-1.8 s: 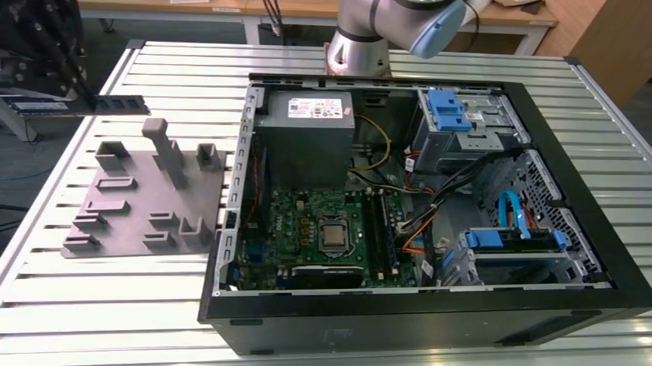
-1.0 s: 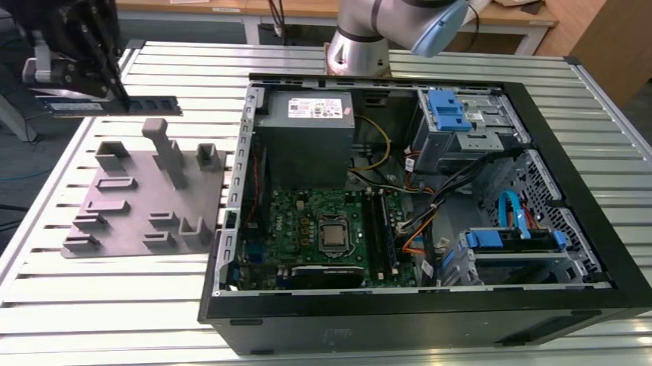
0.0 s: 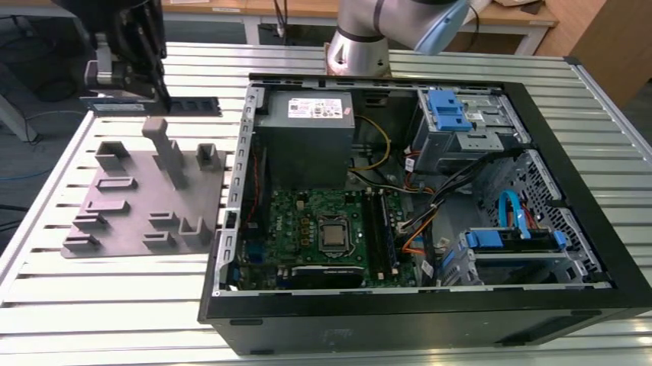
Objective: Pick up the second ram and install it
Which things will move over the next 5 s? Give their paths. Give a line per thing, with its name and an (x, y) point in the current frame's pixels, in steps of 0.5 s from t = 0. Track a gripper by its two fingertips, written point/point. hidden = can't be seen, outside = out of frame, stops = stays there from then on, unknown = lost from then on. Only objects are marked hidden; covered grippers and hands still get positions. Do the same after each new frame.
blue RAM stick: (153, 106) (171, 107) (188, 110) (204, 114) (219, 119) (235, 123) (251, 128) (265, 131) (278, 131) (288, 131) (297, 131)
gripper: (163, 109)/(162, 112) (181, 110)/(180, 113) (196, 111)/(196, 114) (211, 115)/(210, 118) (226, 120)/(225, 123) (242, 126)/(242, 128) (258, 131)/(258, 134) (271, 134)/(271, 137) (284, 135)/(284, 137) (294, 135)/(294, 138) (303, 135)/(303, 138)

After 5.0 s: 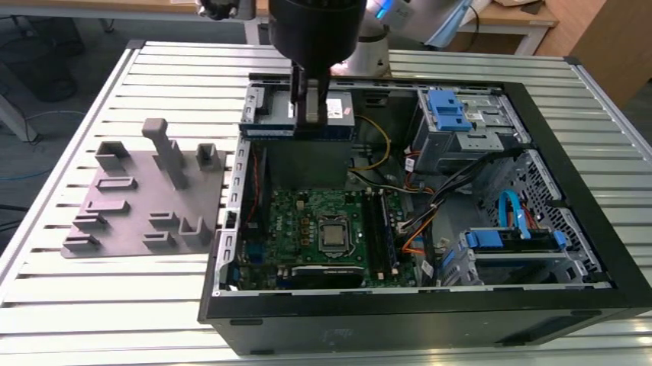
blue RAM stick: (297, 131) (308, 132) (318, 132) (328, 132) (338, 133) (348, 133) (357, 134) (365, 138) (370, 142) (371, 152) (372, 163)
gripper: (303, 135)/(303, 138) (313, 135)/(313, 138) (324, 135)/(324, 138) (335, 136)/(335, 139) (344, 136)/(344, 139) (353, 137)/(354, 139) (362, 137)/(362, 140) (371, 139)/(371, 142) (373, 144)/(374, 147) (374, 153)/(375, 156) (375, 165)/(375, 168)

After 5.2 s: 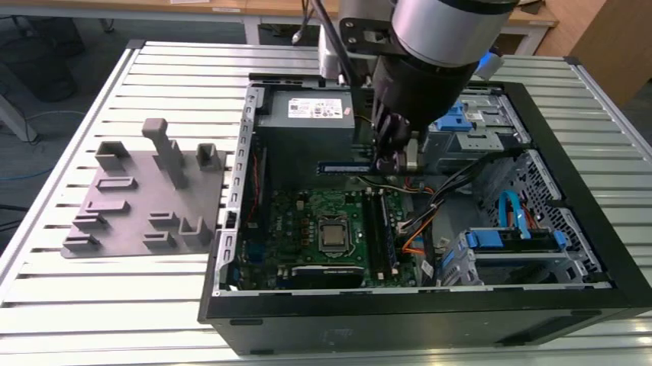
blue RAM stick: (372, 169) (372, 177) (371, 183) (371, 186) (370, 189) (370, 191) (370, 193) (369, 198) stops
gripper: (375, 170)/(376, 173) (375, 181)/(376, 184) (375, 184)/(375, 187) (374, 187)/(375, 190) (374, 190)/(374, 193) (373, 192)/(373, 195) (373, 195)/(373, 197) (372, 198)/(373, 201) stops

